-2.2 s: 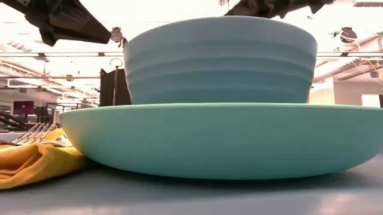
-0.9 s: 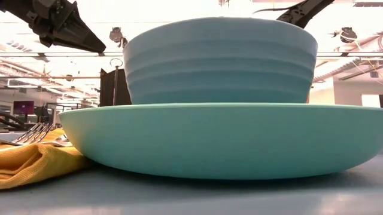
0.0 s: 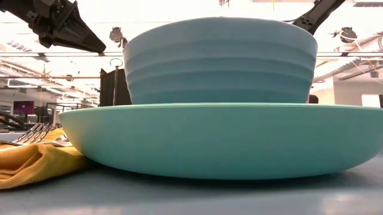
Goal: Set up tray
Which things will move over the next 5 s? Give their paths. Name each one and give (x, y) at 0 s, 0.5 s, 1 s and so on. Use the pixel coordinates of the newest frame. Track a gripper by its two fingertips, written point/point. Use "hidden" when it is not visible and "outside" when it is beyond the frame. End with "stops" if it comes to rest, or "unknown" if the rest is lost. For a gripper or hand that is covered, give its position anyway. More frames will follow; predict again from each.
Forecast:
knife with yellow handle: hidden hidden hidden hidden hidden hidden hidden hidden (215, 16) (198, 18) (196, 17)
robot's left gripper: (104, 51)/(106, 48) (104, 50)/(106, 48) (105, 51)/(106, 48) (105, 51)/(107, 48) (105, 51)/(106, 48) (105, 51)/(106, 48) (108, 61)/(110, 58) (120, 42)/(122, 37) outside outside (148, 3)/outside
robot's right gripper: (289, 131)/(285, 129) (282, 132)/(278, 131) (284, 143)/(280, 142) (283, 143)/(281, 142) (281, 142)/(281, 142) (270, 128)/(269, 127) (261, 113)/(261, 112) (245, 73)/(244, 72) (232, 38)/(232, 36) (210, 33)/(210, 31) (209, 33)/(208, 31)

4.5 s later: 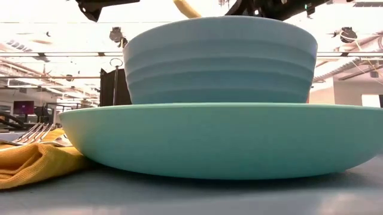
knife with yellow handle: (198, 18) (196, 17) (193, 21) (189, 43) (188, 43) (187, 43) (185, 43) hidden hidden hidden hidden
robot's left gripper: outside (148, 3)/outside (165, 10)/outside (169, 14)/outside (168, 25)/(170, 5) (166, 31)/(169, 12) (166, 32)/(168, 22) (163, 40)/(165, 35) (162, 38)/(163, 33) (161, 37)/(162, 33) (155, 33)/(156, 30)
robot's right gripper: (210, 33)/(210, 31) (209, 33)/(208, 31) (207, 36)/(207, 34) (203, 51)/(203, 49) (204, 49)/(204, 47) (200, 46)/(200, 44) (199, 45)/(199, 43) (200, 47)/(199, 45) (200, 46)/(200, 42) (201, 45)/(200, 42) (198, 41)/(198, 33)

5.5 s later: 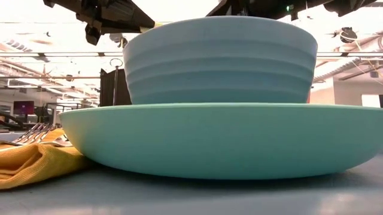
knife with yellow handle: (187, 31) (186, 29) (181, 26) (164, 12) (125, 2) hidden (95, 11) (79, 7) (63, 2) (61, 0) hidden
robot's left gripper: (149, 27)/(150, 24) (149, 27)/(150, 23) (143, 25)/(145, 22) (127, 14)/(129, 11) outside outside (51, 16)/(50, 8) (24, 25)/(22, 14) outside outside outside
robot's right gripper: (197, 33)/(198, 26) (197, 30)/(200, 16) (194, 30)/(202, 8) (203, 26)/(213, 5) (207, 27)/(217, 5) (210, 31)/(220, 9) (211, 34)/(222, 14) (203, 23)/(216, 7) (200, 10)/(216, 0) outside outside

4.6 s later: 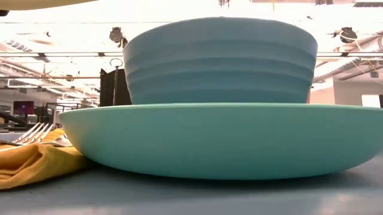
knife with yellow handle: (63, 1) hidden hidden hidden hidden (81, 0) (84, 0) (89, 1) (102, 4) (116, 12) (116, 17)
robot's left gripper: outside outside outside outside outside outside (51, 1)/outside (58, 6)/outside (30, 4)/outside outside outside

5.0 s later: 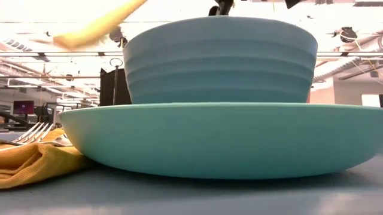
knife with yellow handle: (116, 17) (69, 43) (75, 70) (59, 103) (63, 104) (64, 106) (63, 107) (60, 112) (60, 114) (60, 116) (61, 121)
robot's right gripper: outside outside (126, 9)/(126, 9) (120, 37)/(120, 37) (124, 46)/(124, 46) (129, 48)/(129, 48) (128, 51)/(128, 51) (124, 79)/(124, 79) (124, 79)/(124, 80) (123, 78)/(124, 83) (124, 78)/(127, 90)

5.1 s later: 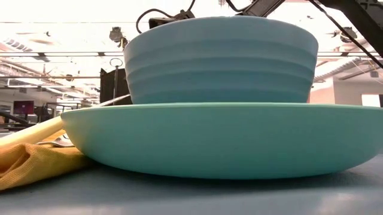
knife with yellow handle: (62, 122) (62, 126) (62, 146) stops
robot's left gripper: outside outside outside outside outside outside outside (8, 15)/(8, 13) (1, 90)/(1, 65) (4, 121)/(3, 108) (17, 129)/(19, 122)
robot's right gripper: (124, 78)/(127, 91) (123, 78)/(128, 97) (121, 73)/(127, 98) (104, 33)/(103, 61) outside outside outside outside stops

